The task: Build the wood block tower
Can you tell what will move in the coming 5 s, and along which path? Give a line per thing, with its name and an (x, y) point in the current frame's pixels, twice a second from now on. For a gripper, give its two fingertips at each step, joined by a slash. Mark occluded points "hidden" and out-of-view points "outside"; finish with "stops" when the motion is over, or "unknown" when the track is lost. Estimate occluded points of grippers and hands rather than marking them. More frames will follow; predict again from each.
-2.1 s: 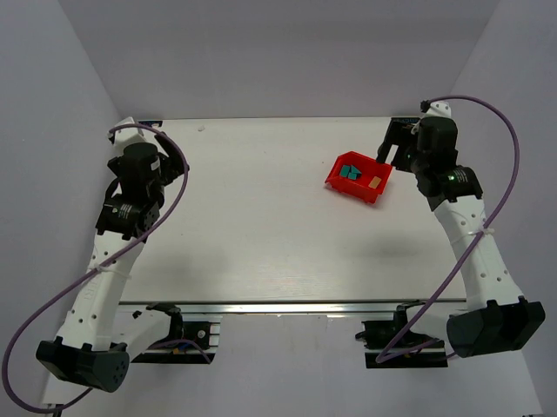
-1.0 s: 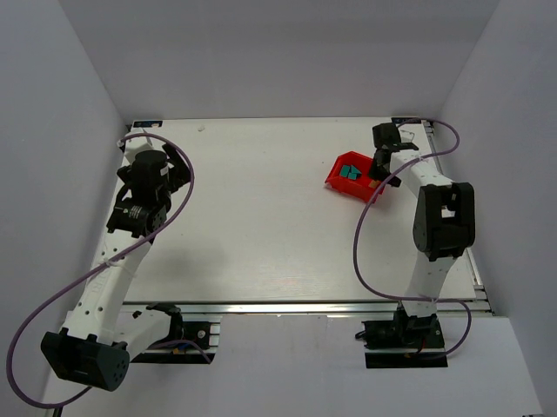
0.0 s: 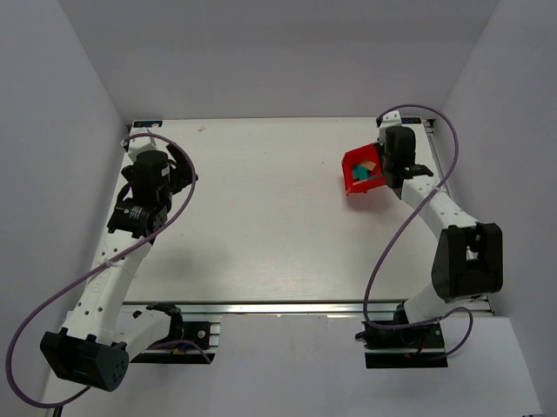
red plastic bin: (367, 169) (341, 187) (339, 186) (333, 175) (323, 180) (326, 170) (362, 132) (369, 151) (376, 171) (379, 176) (379, 176)
teal arch block: (356, 174) (333, 194) hidden hidden hidden (241, 275) stops
tan wooden block: (368, 165) (342, 183) hidden hidden hidden hidden (283, 204) stops
tan wooden block: hidden (339, 202) hidden hidden (311, 207) (308, 211) (309, 215) stops
teal triangular block: (362, 169) (338, 190) hidden hidden hidden (313, 203) stops
small teal cube: (364, 175) (341, 196) hidden hidden hidden (293, 264) stops
small teal cube: (372, 177) (350, 195) hidden hidden hidden hidden (299, 200) stops
robot's left gripper: (157, 180)/(186, 166) (161, 182)/(189, 168) (160, 183)/(188, 169) (159, 183)/(188, 169) (158, 183)/(187, 170) (160, 186)/(188, 172) (170, 188)/(198, 176) (182, 190)/(209, 180) (194, 204)/(220, 195) (226, 250)/(250, 249) (231, 269)/(253, 271)
robot's right gripper: (392, 159)/(395, 158) (363, 172)/(366, 171) (349, 172)/(351, 170) (332, 153)/(332, 151) (317, 167)/(317, 165) (321, 156)/(321, 154) (389, 124)/(391, 123) (396, 174)/(399, 175) (386, 173)/(410, 180) (366, 202)/(392, 206) (364, 206)/(391, 209)

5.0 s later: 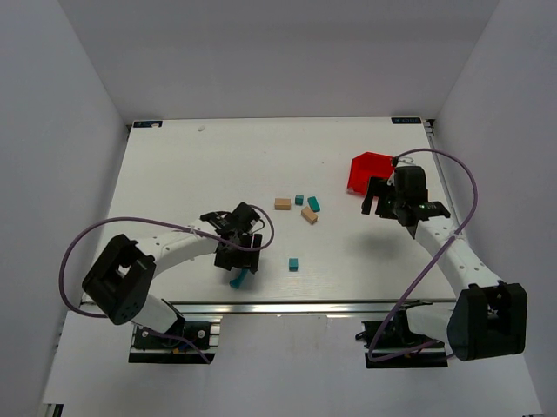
teal arch block: (240, 275) (240, 275) (262, 236) (278, 194) (279, 183) (279, 176) (279, 185) (271, 216) (264, 236) stops
robot's left gripper: (231, 268)/(253, 271) (238, 271)/(248, 272) (265, 233)/(270, 233) (281, 180)/(285, 178) (278, 182)/(281, 179) (266, 186)/(284, 172) (208, 190)/(233, 175) (189, 197)/(212, 183) (190, 192)/(214, 181) (193, 191)/(218, 182) (236, 185)/(254, 195)
robot's right gripper: (364, 205)/(390, 209) (366, 205)/(393, 209) (341, 207)/(364, 202) (300, 215)/(312, 198) (276, 201)/(289, 187) (272, 187)/(277, 182) (281, 190)/(284, 183) (275, 231)/(276, 224) (270, 241)/(270, 234) (269, 244)/(269, 224) (288, 207)/(303, 183)

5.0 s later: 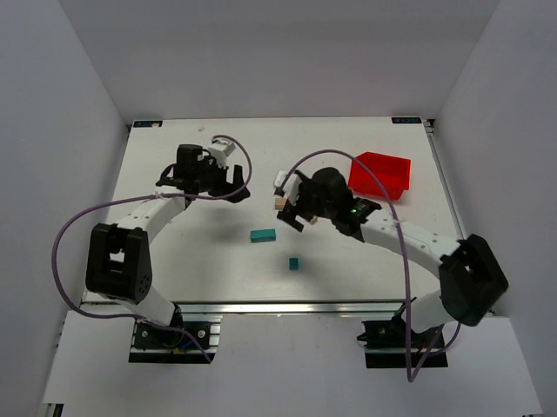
tan wooden block: (283, 204) (283, 204) hidden hidden (285, 177) (286, 179) (288, 176) (286, 180) (263, 218) (258, 227) (257, 227)
robot's left gripper: (230, 186)/(249, 193) (268, 185)/(279, 202) (280, 200)/(286, 215) (282, 203)/(284, 209) (285, 176)/(290, 183) (286, 179)/(291, 186) (274, 176)/(291, 197) (207, 198)/(231, 190) (197, 220)/(219, 205) (192, 218)/(214, 202) (193, 214)/(215, 199)
robot's right gripper: (281, 216)/(292, 190) (323, 191)/(347, 183) (329, 194)/(353, 188) (328, 194)/(352, 189) (303, 188)/(322, 185) (284, 178)/(298, 176) (286, 176)/(291, 174) (283, 183)/(285, 175) (261, 226)/(260, 218) (255, 229)/(255, 222) (254, 229)/(254, 221)

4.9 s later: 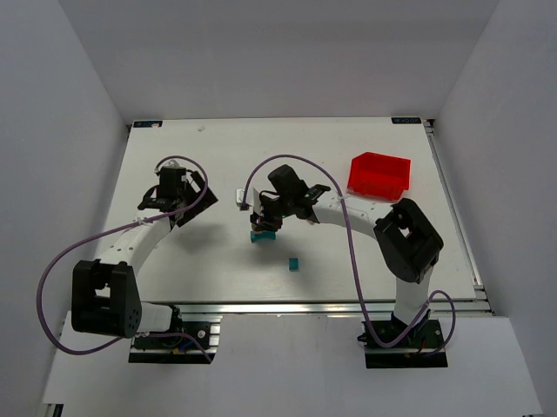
tan wooden block: (309, 215) (309, 215) (309, 215) hidden hidden hidden (309, 215) (309, 215) (309, 215) (308, 215) (293, 210)
robot's left gripper: (193, 214)/(215, 199) (194, 214)/(216, 200) (194, 213)/(216, 198) (194, 213)/(216, 199) (195, 212)/(217, 199) (197, 211)/(219, 197) (197, 208)/(219, 194) (198, 191)/(220, 179) (201, 194)/(224, 182) (203, 193)/(226, 182) (234, 189)/(252, 184)
robot's right gripper: (254, 229)/(254, 221) (254, 231)/(254, 223) (255, 231)/(254, 224) (256, 232)/(255, 225) (256, 233)/(255, 224) (257, 236)/(256, 220) (256, 232)/(257, 205) (293, 208)/(310, 192) (309, 215)/(320, 206) (310, 223)/(316, 219) (300, 208)/(304, 203)

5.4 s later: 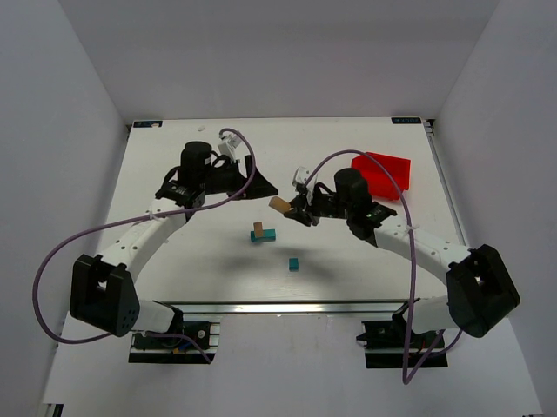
tan wooden block: (280, 205) (278, 201) (279, 197) (282, 175) (282, 158) (274, 198) (272, 215) (270, 224) (270, 227) stops
robot's left gripper: (262, 191)/(277, 191) (271, 195)/(280, 195) (274, 195)/(280, 195) (276, 184)/(281, 186) (279, 150)/(282, 157) (278, 189)/(279, 197) (273, 207)/(275, 215) (271, 214)/(272, 221) (268, 222)/(269, 229) stops
robot's right gripper: (284, 213)/(286, 205) (281, 207)/(284, 199) (283, 204)/(286, 196) (281, 209)/(290, 185) (314, 211)/(335, 191) (328, 208)/(353, 194) (326, 214)/(350, 200) (325, 211)/(349, 197) stops

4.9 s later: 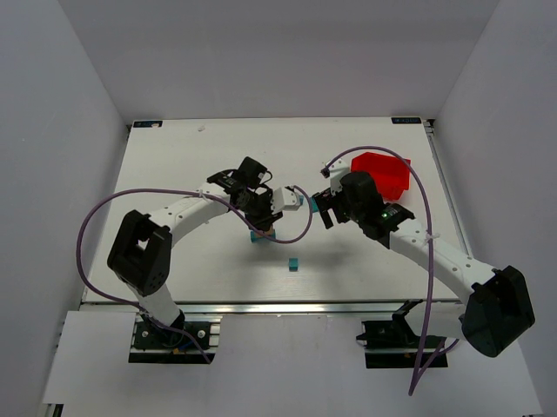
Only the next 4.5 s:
robot's left gripper: (268, 222)/(269, 229) (267, 224)/(268, 231) (266, 225)/(267, 232) (266, 222)/(267, 234) (269, 212)/(272, 237) (284, 162)/(291, 176) (239, 218)/(239, 218) (240, 227)/(240, 227) (246, 225)/(246, 225) (251, 225)/(251, 225)
robot's right gripper: (322, 212)/(346, 198) (321, 211)/(345, 196) (321, 211)/(344, 196) (321, 211)/(344, 196) (319, 212)/(342, 196) (318, 207)/(339, 193) (315, 212)/(315, 212) (295, 225)/(295, 225) (283, 224)/(283, 224) (279, 225)/(279, 225)

